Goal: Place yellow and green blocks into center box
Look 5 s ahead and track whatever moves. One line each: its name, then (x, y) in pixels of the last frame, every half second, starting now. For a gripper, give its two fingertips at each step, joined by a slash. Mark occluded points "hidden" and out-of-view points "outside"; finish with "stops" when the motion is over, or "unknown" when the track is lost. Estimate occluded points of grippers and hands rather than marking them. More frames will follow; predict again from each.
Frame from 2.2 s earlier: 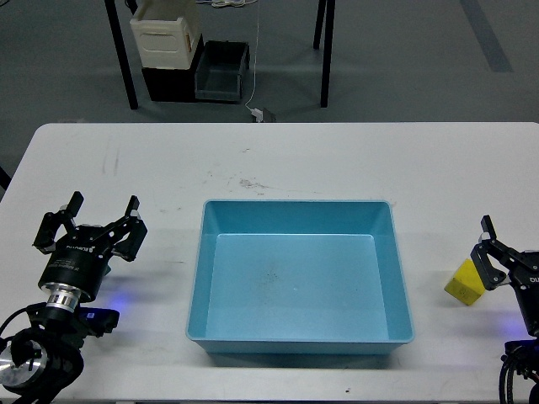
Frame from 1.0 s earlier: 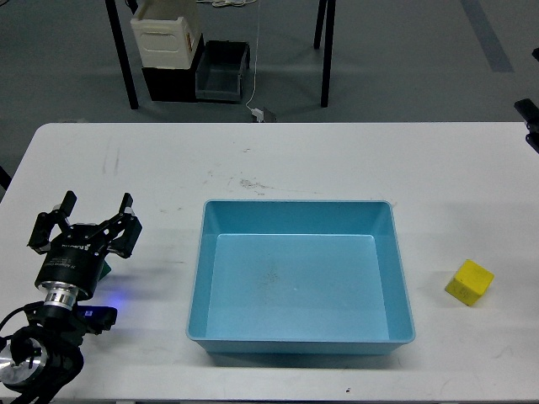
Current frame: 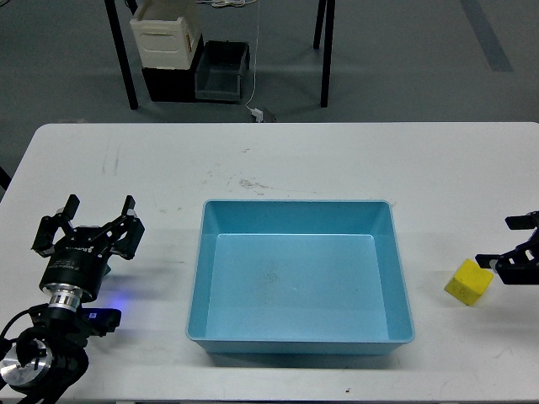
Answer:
yellow block: (469, 282) (469, 282) (469, 282) (468, 282) (473, 263) (446, 187) (343, 182) (305, 258) (302, 289) (300, 295) (300, 295)
left gripper: (74, 197)/(130, 198) (75, 199)/(130, 199) (76, 200)/(132, 201) (74, 204)/(130, 203) (70, 205)/(125, 204) (65, 203)/(121, 201) (54, 199)/(111, 194) (44, 192)/(101, 186) (22, 165)/(82, 161) (1, 132)/(66, 133) outside
right gripper: (477, 259)/(507, 221) (479, 289)/(508, 253) (466, 295)/(493, 261) (453, 294)/(479, 264) (458, 271)/(484, 247) (430, 197)/(457, 171) (330, 196)/(351, 164) (296, 270)/(308, 236) (283, 254)/(298, 218) (271, 170)/(292, 136) (288, 70)/(300, 54)

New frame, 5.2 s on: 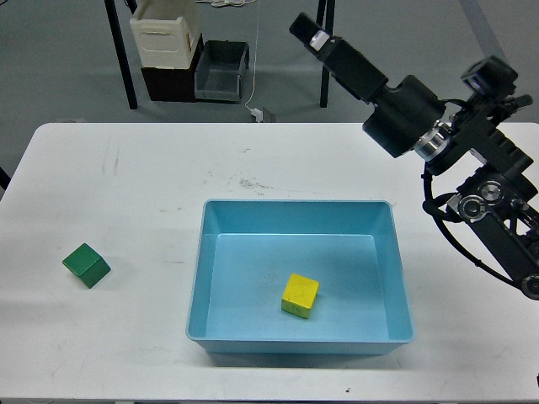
green block: (87, 265) (87, 265) (87, 265) (87, 265) (87, 265) (87, 265) (87, 265) (87, 265) (86, 265) (99, 212) (183, 154)
left gripper: outside (49, 25)/(56, 0) (91, 70)/(104, 76) (89, 190)/(115, 228) (72, 221)/(98, 261) (72, 231)/(99, 270) (79, 234)/(105, 271) (86, 241)/(107, 272) (84, 246)/(102, 271) (96, 197)/(112, 218) (181, 139)/(195, 161)
right gripper: (295, 26)/(303, 19) (440, 74)/(461, 49) (514, 147)/(537, 120) (531, 192)/(537, 187) (533, 196)/(537, 193) (534, 201)/(537, 200) (535, 202)/(537, 200) stops

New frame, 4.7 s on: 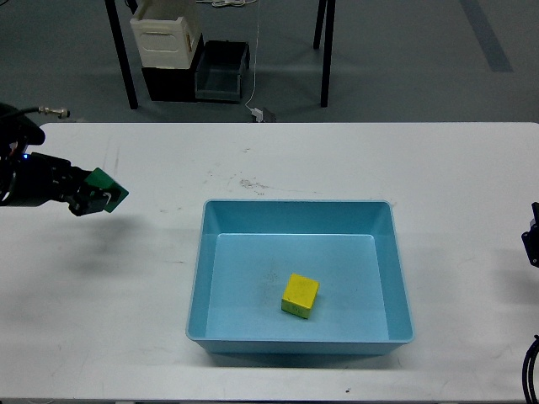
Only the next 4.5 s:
green block: (104, 189) (205, 175) (273, 239) (253, 251) (251, 260) stops
left gripper: (102, 175)/(118, 195) (204, 159)/(217, 184) (275, 220)/(283, 252) (257, 231)/(265, 263) (280, 198)/(295, 242) (280, 14)/(289, 69) (66, 48)/(132, 85) (57, 151)/(117, 162) (55, 173)/(116, 180) (51, 194)/(109, 196)
right gripper: (535, 204)/(537, 202) (537, 202)/(537, 201) (537, 201)/(537, 199) (537, 201)/(537, 199) (535, 191)/(537, 190) (518, 115)/(537, 115) (506, 152)/(537, 152) (502, 196)/(537, 196) (490, 202)/(537, 202) (491, 207)/(537, 207)

